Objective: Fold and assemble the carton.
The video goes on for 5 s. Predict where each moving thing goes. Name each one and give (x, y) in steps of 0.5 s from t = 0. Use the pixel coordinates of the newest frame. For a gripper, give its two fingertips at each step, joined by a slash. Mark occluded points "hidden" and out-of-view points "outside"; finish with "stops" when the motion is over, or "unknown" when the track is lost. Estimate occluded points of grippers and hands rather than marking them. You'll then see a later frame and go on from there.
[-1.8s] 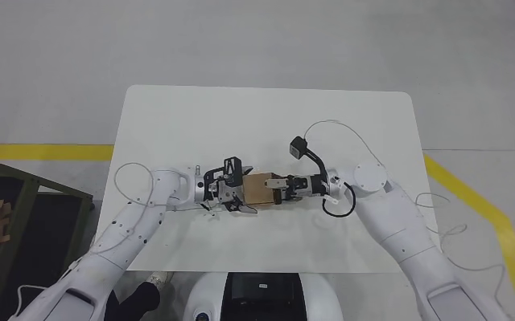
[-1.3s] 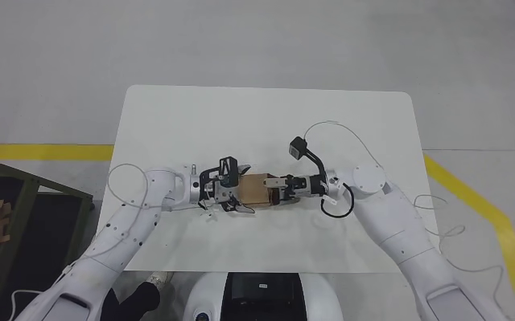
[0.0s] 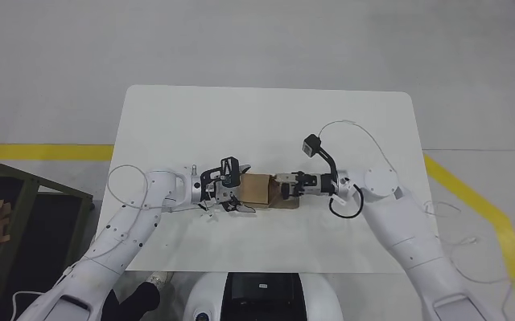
robot's right gripper: (277, 177)/(278, 189) (278, 174)/(280, 184) (272, 183)/(278, 187) (268, 182)/(271, 190) (264, 180)/(266, 192) (260, 179)/(260, 193) (257, 179)/(258, 193) (257, 179)/(257, 193) (258, 177)/(258, 192) (277, 168)/(279, 182) (293, 173)/(297, 187)

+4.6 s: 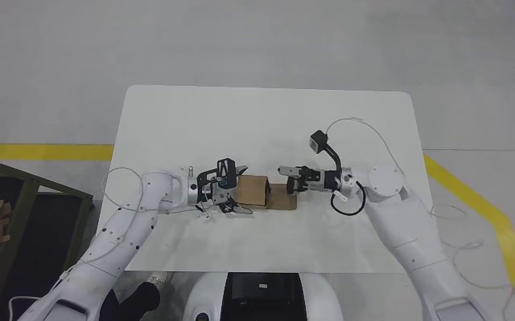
brown cardboard carton: (266, 193) (266, 193) (264, 193) (262, 193) (259, 192) (256, 192) (251, 192) stops
robot's right gripper: (280, 169)/(283, 184) (293, 176)/(298, 189) (282, 189)/(289, 201) (281, 186)/(282, 202) (274, 180)/(275, 198) (273, 177)/(270, 195) (266, 182)/(266, 196) (263, 189)/(265, 195) (264, 189)/(267, 194) (263, 190)/(267, 193) (259, 191)/(262, 193)

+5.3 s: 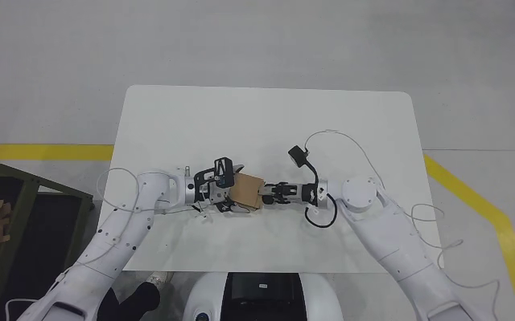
robot's left gripper: (243, 166)/(249, 213) (242, 166)/(248, 213) (242, 166)/(249, 213) (243, 166)/(249, 213) (242, 166)/(249, 213) (226, 159)/(236, 210) (176, 111)/(202, 154) (142, 96)/(177, 130) stops
robot's right gripper: (257, 190)/(262, 193) (265, 189)/(268, 192) (264, 197)/(265, 197) (258, 197)/(258, 197) (259, 196)/(259, 197) (265, 186)/(277, 195) (262, 205)/(275, 203) (245, 241)/(258, 226) (224, 238)/(242, 229) (233, 203)/(259, 202) (245, 198)/(278, 184)

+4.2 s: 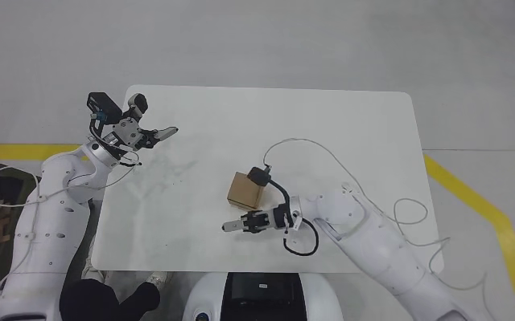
brown cardboard carton: (245, 191) (247, 185) (249, 180) (251, 175) (249, 174) (248, 173) (259, 166) (270, 159) (332, 118) (337, 128) (293, 154)
robot's right gripper: (224, 228)/(245, 222) (238, 192)/(266, 189) (248, 197)/(282, 177) (243, 200)/(276, 171) (240, 200)/(272, 168) (240, 194)/(266, 170) (238, 188)/(261, 168) (273, 176)/(277, 164) (381, 115)/(332, 125) (393, 126)/(334, 138) (301, 168)/(297, 160)

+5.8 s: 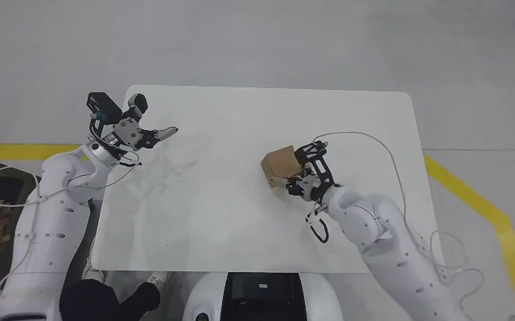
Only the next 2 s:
robot's right gripper: (273, 180)/(299, 168) (273, 180)/(300, 169) (266, 182)/(305, 165) (290, 156)/(328, 143) (335, 132)/(378, 127)

